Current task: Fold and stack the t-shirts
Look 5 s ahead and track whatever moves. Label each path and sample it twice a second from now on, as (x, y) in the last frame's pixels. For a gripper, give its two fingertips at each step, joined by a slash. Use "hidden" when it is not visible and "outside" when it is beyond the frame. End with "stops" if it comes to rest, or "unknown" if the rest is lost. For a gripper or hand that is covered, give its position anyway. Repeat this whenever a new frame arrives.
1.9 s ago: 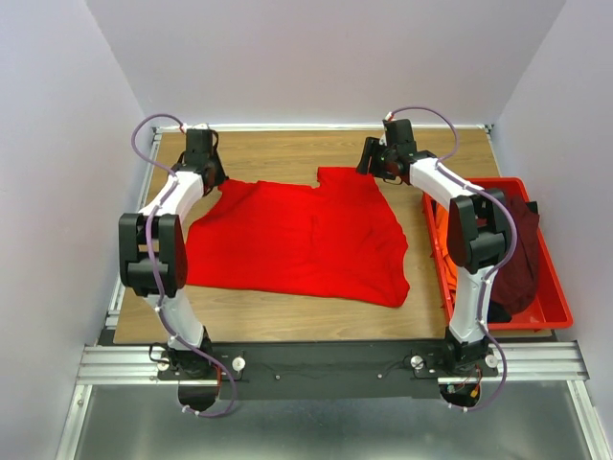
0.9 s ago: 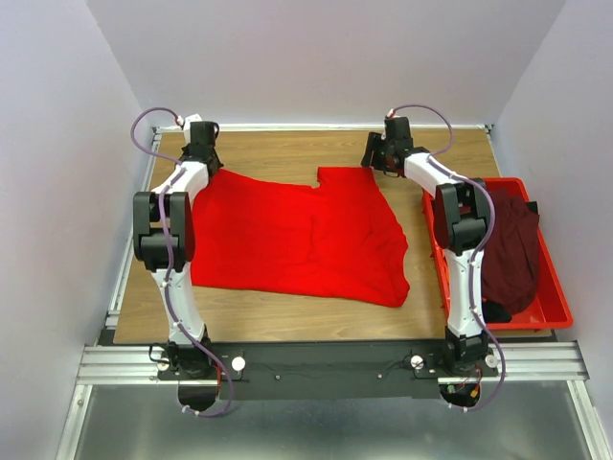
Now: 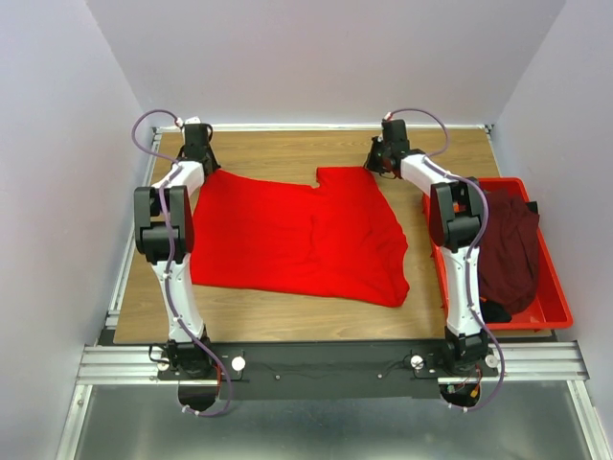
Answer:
red t-shirt: (299, 236) (300, 220) (300, 216) (300, 218) (299, 222) (297, 227) (297, 231) stops
robot's left gripper: (206, 167)/(206, 167) (208, 152)/(208, 152) (207, 151)/(207, 151) (202, 159)/(202, 159) (195, 166)/(195, 166) (193, 172)/(193, 172) (193, 181)/(193, 181) (193, 189)/(193, 189) (190, 192)/(193, 190) (190, 179)/(200, 172) (211, 184)/(219, 179)
robot's right gripper: (365, 167)/(365, 167) (371, 151)/(371, 151) (373, 154)/(373, 154) (380, 158)/(380, 158) (383, 177)/(383, 177) (382, 193)/(382, 193) (384, 208)/(384, 208) (384, 217)/(384, 217) (384, 225)/(386, 225) (374, 211)/(389, 215) (357, 188)/(370, 191)

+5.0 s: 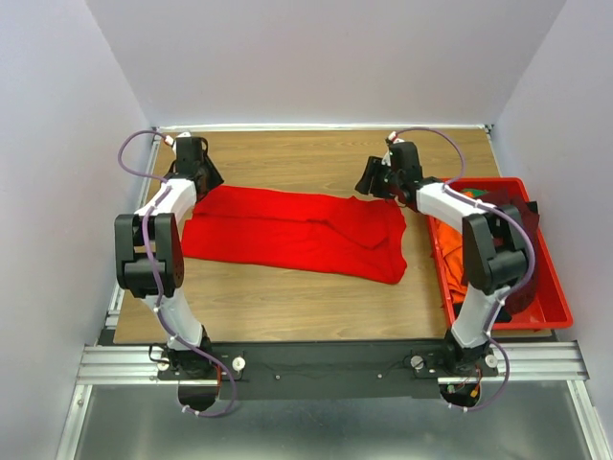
robot's left gripper: (210, 184)/(219, 179) (224, 169)/(233, 165) (226, 167)/(235, 164) (227, 167)/(236, 164) (228, 167)/(237, 164) (228, 167)/(237, 164) (228, 167)/(237, 164) (227, 171)/(236, 167) (224, 178)/(233, 174) (201, 192)/(206, 188) (201, 194)/(204, 192)
robot's right gripper: (357, 188)/(371, 190) (347, 197)/(359, 198) (350, 199)/(350, 199) (349, 204)/(349, 204) (331, 222)/(331, 222) (320, 239)/(320, 239) (322, 244)/(322, 244) (320, 248)/(320, 248) (319, 254)/(319, 254) (315, 246)/(328, 243) (327, 232)/(342, 231)

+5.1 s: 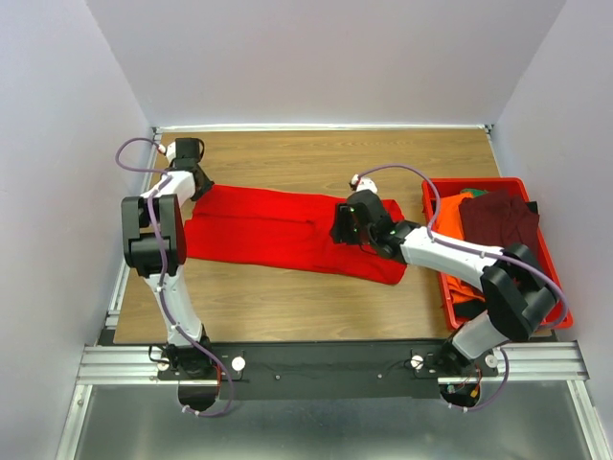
red t-shirt: (295, 233) (295, 233) (296, 222) (297, 209) (299, 201) (303, 203) (326, 225) (329, 229) (325, 222) stops
robot's left gripper: (201, 192)/(203, 191) (197, 188)/(199, 187) (194, 181)/(199, 178) (236, 186)/(239, 185) (248, 227)/(250, 226) (271, 237)/(273, 236) (324, 264)/(326, 264) (354, 263)/(356, 263) (308, 222)/(312, 221) (283, 247)/(286, 246) (285, 273)/(291, 271)
robot's right gripper: (332, 231)/(347, 231) (356, 236)/(370, 238) (358, 214)/(371, 218) (349, 177)/(364, 180) (352, 179)/(375, 182) (360, 187)/(379, 191) (360, 188)/(379, 191) (349, 179)/(369, 179) (335, 172)/(359, 169) (344, 190)/(370, 191) (351, 255)/(374, 257)

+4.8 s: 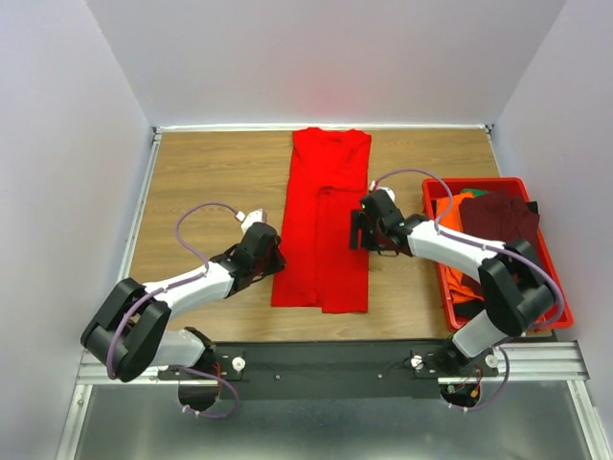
red t-shirt: (325, 222) (325, 222) (325, 222) (326, 224) (328, 225) (328, 225) (328, 225) (328, 225) (329, 229) (329, 237) (329, 228)
robot's left gripper: (281, 261)/(285, 261) (288, 284)/(295, 283) (311, 283)/(313, 283) (326, 304)/(327, 305) (307, 286)/(316, 284) (280, 304)/(289, 302) (275, 307)/(286, 304) (290, 303)/(290, 303) (296, 305)/(296, 305) (302, 320)/(302, 320) (299, 281)/(299, 281)
robot's right gripper: (350, 243)/(374, 244) (350, 267)/(370, 270) (347, 272)/(359, 273) (345, 275)/(357, 276) (345, 286)/(357, 285) (365, 300)/(378, 302) (365, 306)/(378, 308) (366, 309)/(373, 310) (368, 309)/(368, 309) (364, 319)/(364, 319) (355, 283)/(355, 283)

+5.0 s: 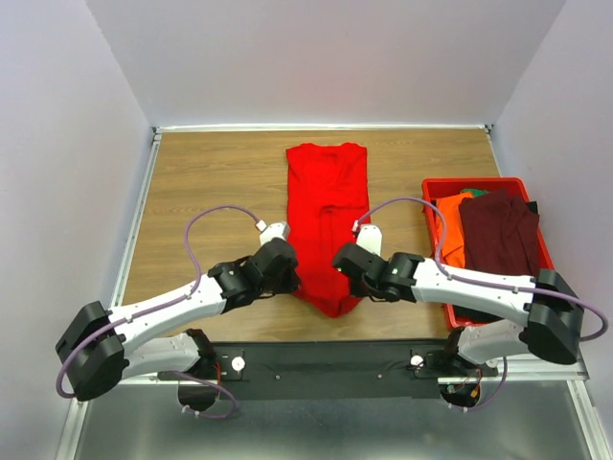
red t-shirt: (329, 228) (330, 215) (331, 207) (331, 204) (331, 201) stops
robot's left gripper: (299, 281)/(299, 281) (308, 239)/(308, 239) (300, 216)/(300, 216) (296, 208)/(296, 208) (297, 198)/(297, 198) (286, 185)/(300, 182) (307, 201)/(307, 201) (312, 185)/(312, 185) (302, 172)/(305, 172) (292, 195)/(292, 195) (296, 196)/(296, 196)
robot's right gripper: (355, 283)/(355, 283) (351, 239)/(351, 239) (359, 213)/(359, 213) (366, 204)/(366, 204) (368, 198)/(368, 198) (356, 185)/(379, 190) (353, 199)/(366, 201) (346, 187)/(358, 189) (353, 176)/(369, 178) (366, 189)/(374, 190) (364, 191)/(373, 193)

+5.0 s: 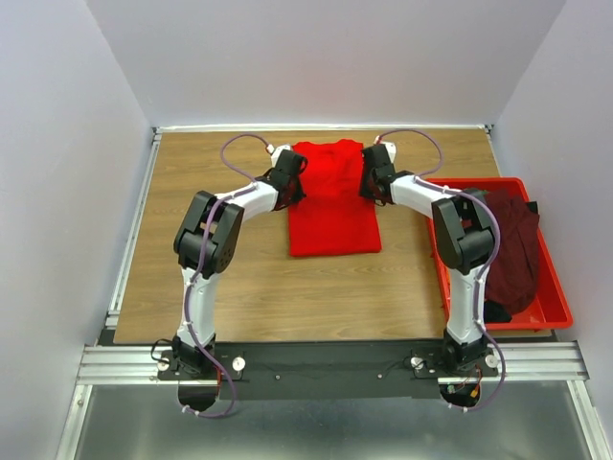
red t-shirt: (331, 198) (329, 198) (329, 199) (329, 199) (330, 203) (336, 226) (338, 242) (338, 253) stops
robot's left gripper: (296, 196)/(296, 196) (294, 175)/(297, 175) (303, 238)/(303, 238) (302, 240)/(302, 240) (297, 247)/(297, 247) (304, 272)/(304, 272) (299, 303)/(299, 303) (290, 267)/(290, 267) (256, 218)/(256, 218) (251, 222)/(251, 222) (252, 222)/(252, 222)
robot's right gripper: (364, 191)/(373, 193) (367, 178)/(380, 181) (361, 233)/(366, 234) (366, 242)/(372, 244) (370, 245)/(374, 247) (372, 273)/(377, 275) (376, 307)/(382, 308) (351, 216)/(364, 218) (309, 188)/(319, 186) (297, 198)/(305, 194) (296, 197)/(299, 196)

